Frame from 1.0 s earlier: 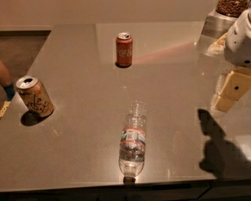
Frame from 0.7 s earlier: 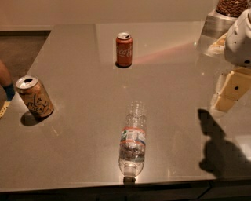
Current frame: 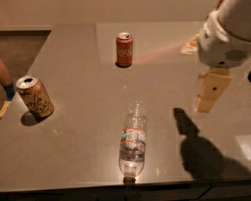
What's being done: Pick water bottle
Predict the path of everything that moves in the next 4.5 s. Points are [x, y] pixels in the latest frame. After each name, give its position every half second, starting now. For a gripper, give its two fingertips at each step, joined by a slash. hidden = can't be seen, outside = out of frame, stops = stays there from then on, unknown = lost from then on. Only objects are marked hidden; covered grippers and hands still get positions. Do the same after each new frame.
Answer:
clear plastic water bottle: [133, 139] [133, 139] [133, 139] [133, 139] [133, 139] [133, 138] [131, 136] [134, 130] [142, 117] [149, 103]
robot gripper: [184, 53]/[200, 115] [148, 60]/[176, 123] [118, 76]/[156, 132] [110, 91]/[154, 142] [107, 104]/[158, 150] [107, 112]/[154, 155] [114, 121]/[147, 152] [124, 120]/[145, 143] [138, 106]/[153, 127] [146, 93]/[160, 115]

